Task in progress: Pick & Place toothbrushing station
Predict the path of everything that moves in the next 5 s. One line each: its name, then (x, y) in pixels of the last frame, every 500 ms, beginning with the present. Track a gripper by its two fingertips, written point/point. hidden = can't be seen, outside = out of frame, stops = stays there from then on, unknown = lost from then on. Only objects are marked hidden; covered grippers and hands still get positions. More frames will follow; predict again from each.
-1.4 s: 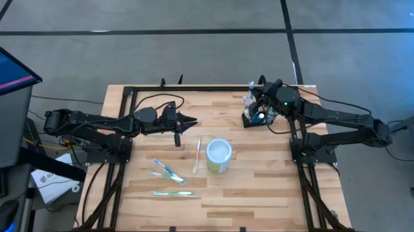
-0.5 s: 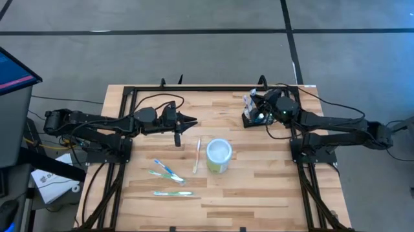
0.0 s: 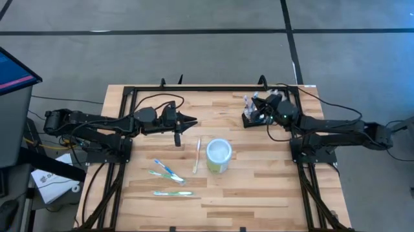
robot's left gripper: (197, 119)/(197, 122) (197, 119)/(197, 121) (197, 119)/(197, 121) (197, 119)/(197, 121) (197, 119)/(197, 121) (197, 119)/(197, 121) (197, 121)/(197, 123) (191, 141)/(192, 143) (176, 168)/(176, 170) (165, 177)/(165, 179) (163, 180)/(164, 182)
robot's right gripper: (252, 97)/(252, 97) (248, 101)/(248, 101) (244, 103)/(246, 102) (245, 103)/(246, 102) (245, 103)/(247, 102) (245, 104)/(250, 100) (249, 104)/(254, 99) (249, 112)/(253, 106) (248, 118)/(251, 112) stops

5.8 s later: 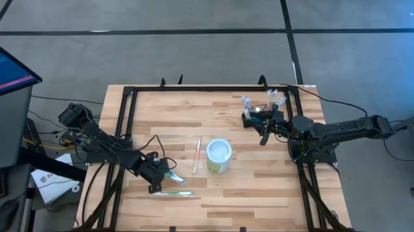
green and white toothbrush: (167, 177) (166, 175) (166, 174) (170, 166) (179, 150) (188, 132) (191, 127) stops
robot's left gripper: (162, 174)/(163, 177) (161, 173)/(162, 177) (160, 177)/(160, 178) (167, 170)/(168, 171) (179, 148)/(179, 149) (187, 136)/(187, 136) (189, 132)/(189, 132) (189, 133)/(190, 133) (189, 135)/(189, 135) stops
robot's right gripper: (248, 120)/(250, 114) (248, 120)/(250, 114) (248, 121)/(250, 115) (247, 122)/(250, 115) (246, 124)/(248, 117) (232, 128)/(234, 120) (213, 132)/(215, 125) (201, 130)/(201, 125) (197, 128)/(196, 123) stops

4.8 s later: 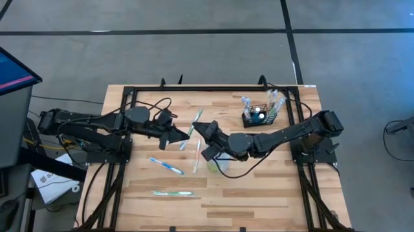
green and white toothbrush: (191, 130) (191, 130) (191, 130) (190, 130) (190, 130) (189, 132) (193, 128) (212, 126) (232, 121) (246, 114) (251, 113)
robot's right gripper: (195, 127)/(194, 123) (194, 126)/(193, 124) (193, 126)/(193, 125) (193, 127)/(191, 125) (188, 130)/(187, 128) (184, 128)/(184, 128) (187, 125)/(187, 125) (207, 121)/(207, 121) (225, 115)/(225, 115) (241, 109)/(241, 109) (250, 106)/(250, 106)

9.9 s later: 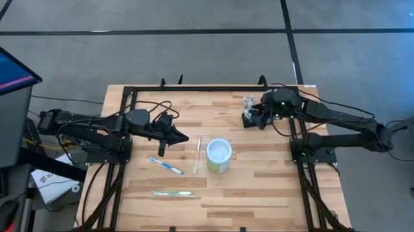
robot's left gripper: (189, 139)/(189, 139) (185, 147)/(185, 148) (176, 159)/(177, 159) (170, 161)/(170, 161) (158, 163)/(158, 164) (154, 160)/(155, 164) (152, 160)/(154, 166) (158, 161)/(158, 165) (156, 161)/(157, 166) (156, 162)/(156, 166) (156, 165)/(156, 166)
robot's right gripper: (249, 111)/(251, 107) (248, 116)/(250, 112) (247, 129)/(248, 124) (245, 143)/(246, 138) (244, 147)/(244, 142) stops

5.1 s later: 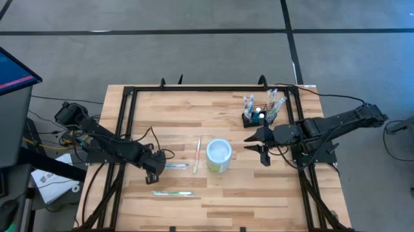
blue and white toothbrush: (169, 166) (172, 167) (175, 154) (177, 141) (188, 124) (207, 123) (211, 121) stops
robot's left gripper: (157, 166)/(157, 167) (157, 169)/(157, 169) (157, 163)/(158, 163) (163, 150)/(163, 150) (179, 138)/(179, 138) (199, 139)/(199, 139) (203, 134)/(203, 135) stops
robot's right gripper: (244, 147)/(244, 142) (244, 147)/(244, 141) (243, 146)/(243, 141) (240, 144)/(240, 138) (236, 130)/(238, 124) (231, 124)/(233, 118) (223, 125)/(225, 120) (214, 126)/(215, 122) (210, 123)/(211, 121) (210, 120)/(210, 118) (212, 119)/(212, 119)

